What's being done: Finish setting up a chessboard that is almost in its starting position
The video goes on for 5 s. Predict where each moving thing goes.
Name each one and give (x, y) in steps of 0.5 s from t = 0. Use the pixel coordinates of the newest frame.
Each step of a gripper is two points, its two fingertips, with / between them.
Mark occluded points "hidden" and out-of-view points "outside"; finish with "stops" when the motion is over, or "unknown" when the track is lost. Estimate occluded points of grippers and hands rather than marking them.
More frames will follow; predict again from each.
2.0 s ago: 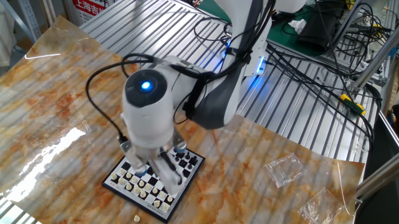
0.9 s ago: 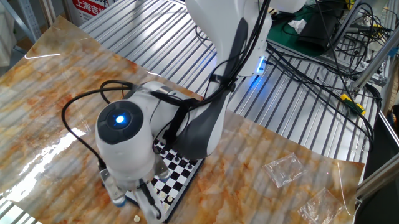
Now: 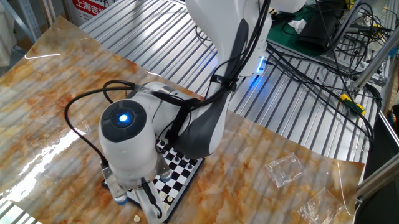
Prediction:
gripper: (143, 198)/(143, 198) (144, 198)/(144, 198) (144, 198)/(144, 198) (139, 204)/(139, 204) (139, 212)/(139, 212) (138, 215)/(138, 215) stops

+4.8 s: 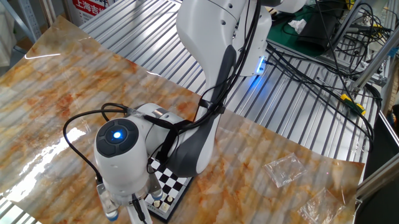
gripper: (136, 217)/(136, 217) (136, 217)/(136, 217) (131, 204)/outside (131, 205)/outside (131, 206)/outside (131, 206)/outside (131, 206)/outside (131, 206)/outside (136, 220)/(136, 220) (137, 219)/(137, 219) (136, 214)/(136, 214)

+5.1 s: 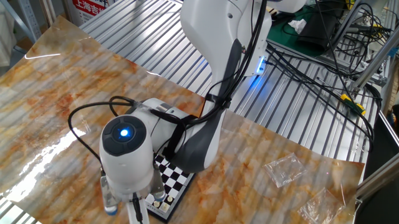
gripper: (137, 212)/(137, 212) (139, 207)/(139, 207) (141, 205)/(141, 205) (146, 200)/(146, 200) (149, 198)/(149, 198) stops

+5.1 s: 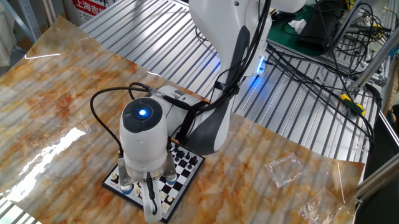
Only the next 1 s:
gripper: (149, 198)/(149, 198) (147, 183)/(152, 212) (147, 182)/(151, 211)

